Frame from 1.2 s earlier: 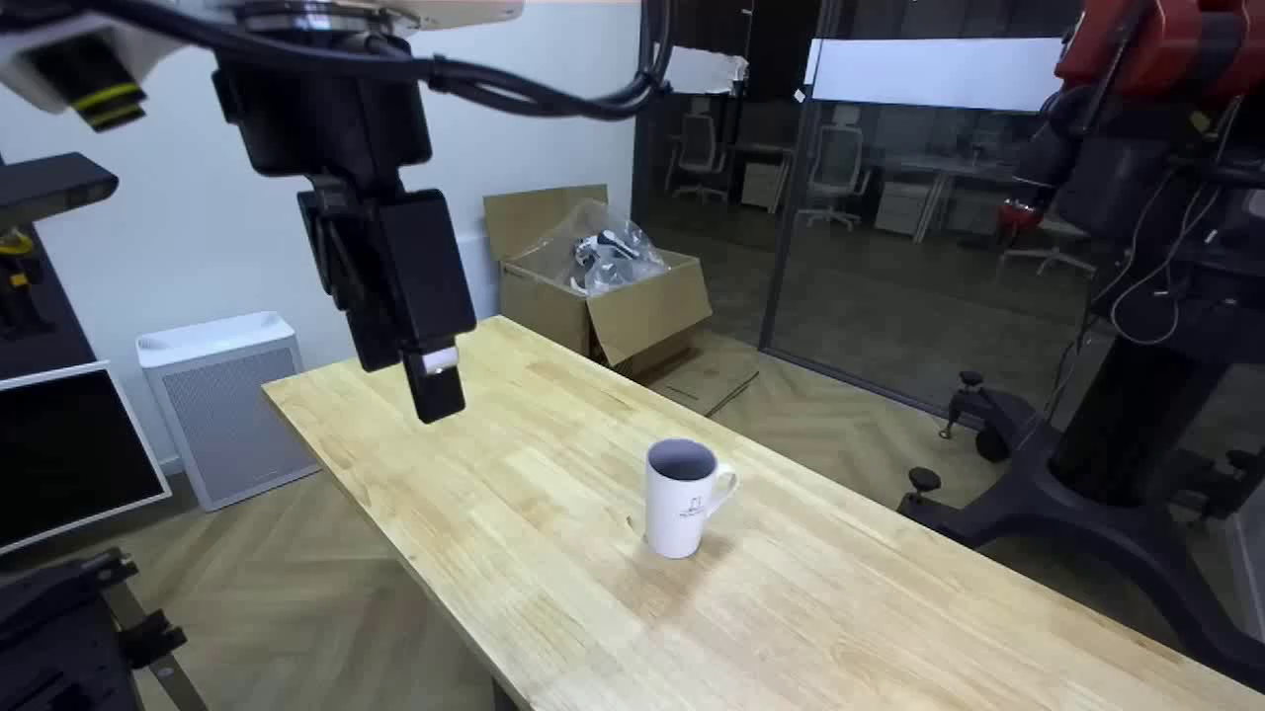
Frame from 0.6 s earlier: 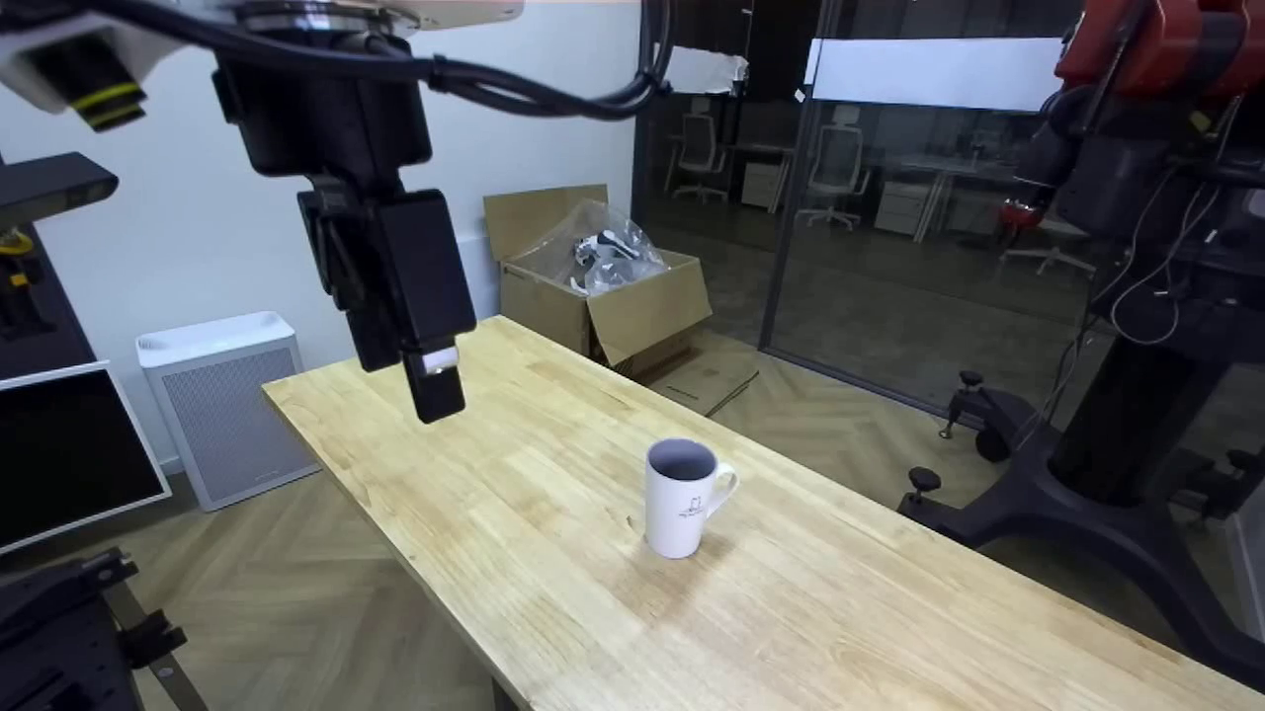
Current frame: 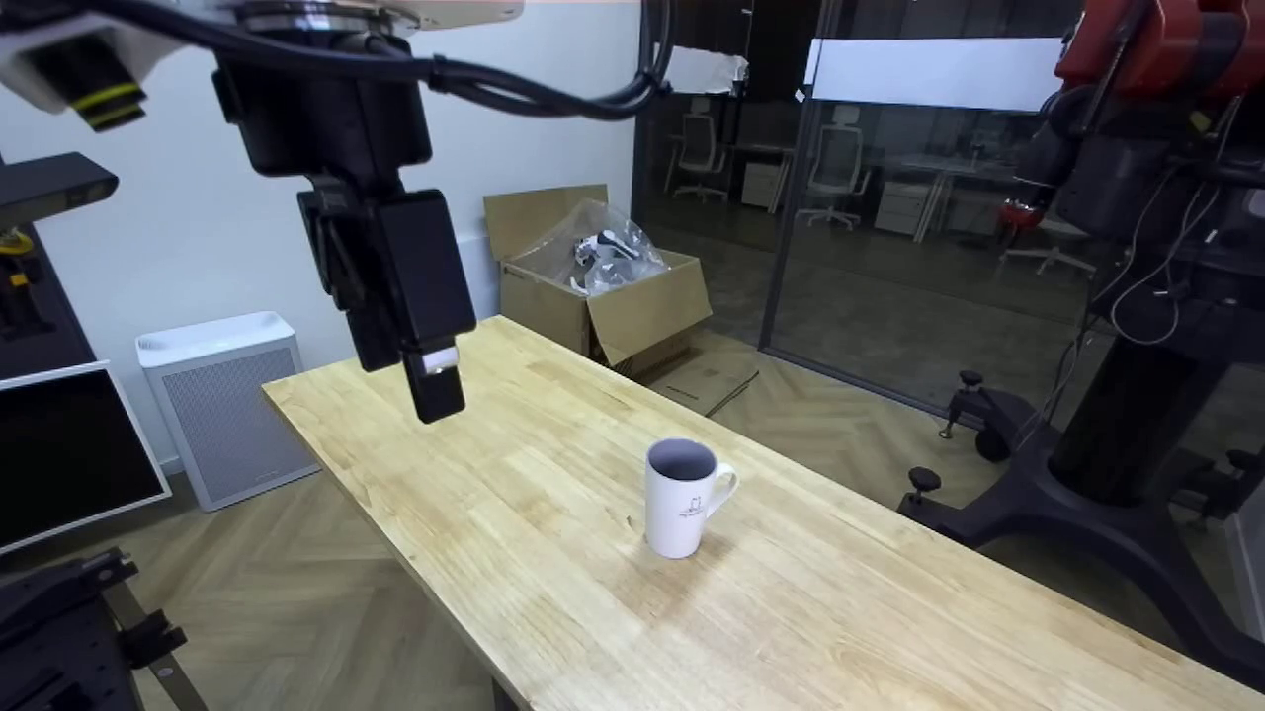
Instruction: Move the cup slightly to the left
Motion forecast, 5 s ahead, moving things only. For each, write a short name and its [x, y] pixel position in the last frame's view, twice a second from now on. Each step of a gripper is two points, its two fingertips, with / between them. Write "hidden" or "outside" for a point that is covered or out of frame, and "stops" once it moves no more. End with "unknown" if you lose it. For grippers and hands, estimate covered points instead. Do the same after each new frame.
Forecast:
gripper: [442, 412]/[385, 366] [532, 418]/[466, 371] [704, 396]/[609, 371] [724, 373]/[637, 355] [696, 406]/[614, 387] [701, 436]/[625, 420] [688, 443]/[614, 428] [684, 458]/[612, 446] [689, 475]/[631, 469] [666, 474]/[645, 473] [656, 471]/[650, 470]

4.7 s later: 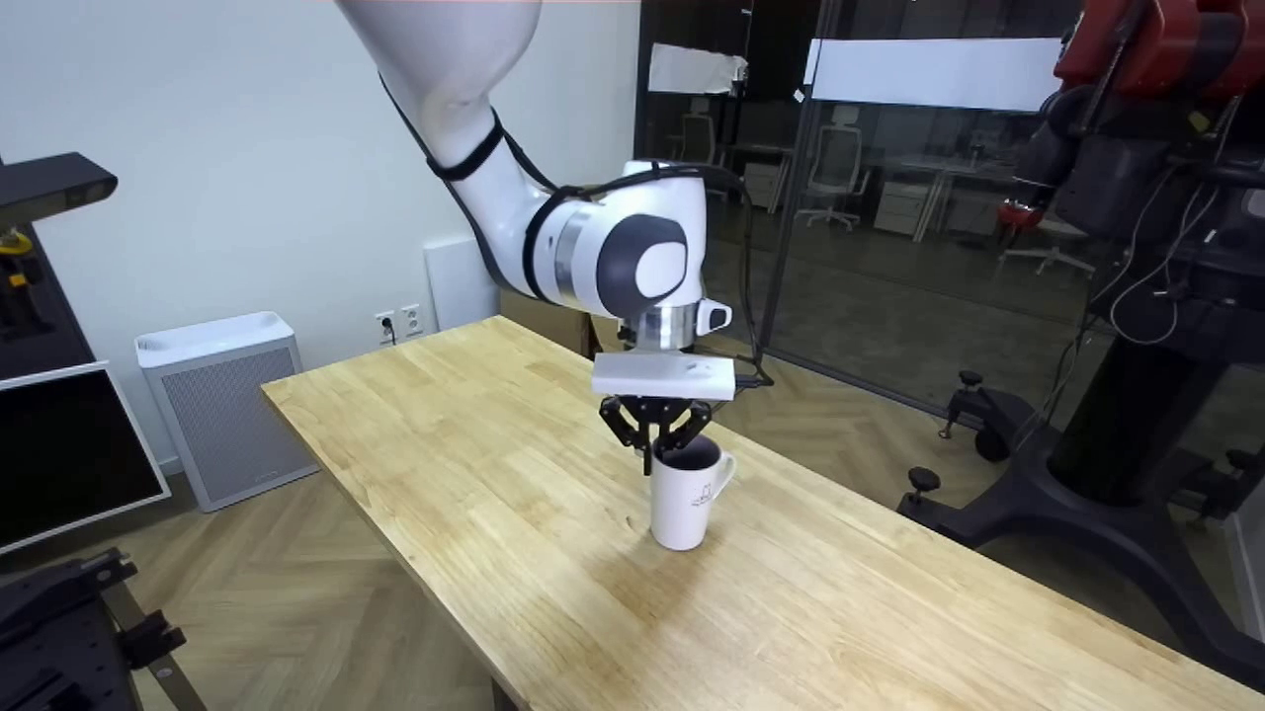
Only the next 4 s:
white mug with dark interior: [686, 492] [686, 492] [678, 496] [608, 499] [587, 497] [571, 493] stops
gripper: [657, 471]/[648, 471] [656, 471]/[650, 470] [649, 473]/[642, 472] [577, 474]/[570, 472] [544, 454]/[539, 452] [539, 458]/[534, 456] [538, 463]/[528, 458] [559, 454]/[521, 436] [574, 428]/[519, 404]

